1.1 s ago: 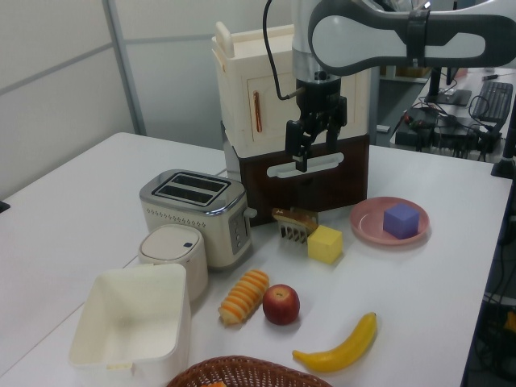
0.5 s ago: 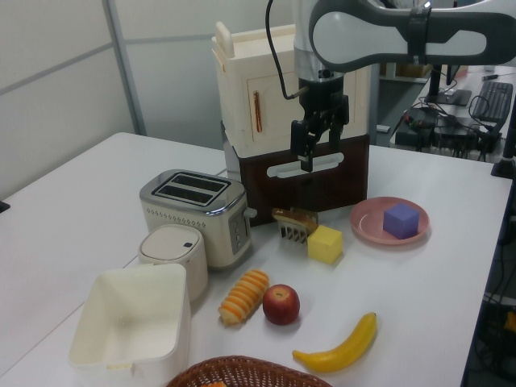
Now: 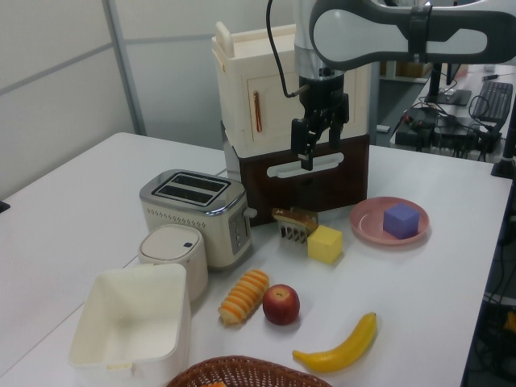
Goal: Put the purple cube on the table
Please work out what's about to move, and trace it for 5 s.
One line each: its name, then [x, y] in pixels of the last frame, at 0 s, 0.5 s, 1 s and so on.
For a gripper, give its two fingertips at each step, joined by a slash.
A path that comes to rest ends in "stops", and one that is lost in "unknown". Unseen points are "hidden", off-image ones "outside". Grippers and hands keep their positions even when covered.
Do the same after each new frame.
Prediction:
purple cube: [401, 221] [401, 221] [401, 221] [401, 221] [401, 221] [401, 221] [401, 221] [402, 221] [399, 216] [377, 209] [345, 218]
gripper: [334, 149]/[308, 169] [372, 165]/[344, 183] [403, 171]/[372, 183] [406, 183]/[378, 198] [417, 194]/[390, 209] [420, 202]/[393, 217] [420, 205]/[394, 221] [415, 212]/[399, 222] [414, 212]/[400, 221] [390, 194]/[376, 204] [355, 209]/[341, 220]

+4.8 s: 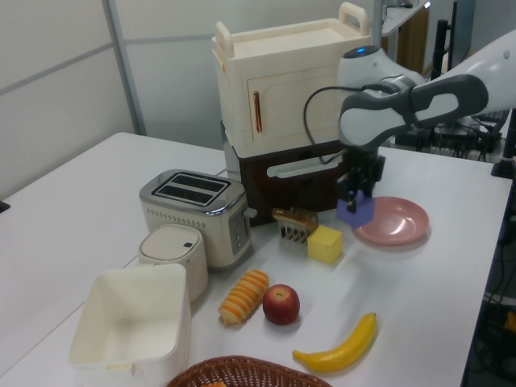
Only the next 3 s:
purple cube: [356, 209] [330, 231] [323, 243] [313, 282] stops
gripper: [367, 200]/[353, 210] [341, 221]/[328, 232] [335, 230]/[319, 245] [332, 221]/[310, 243] [331, 175]/[305, 195] [342, 141]/[315, 159] [344, 139]/[316, 157]

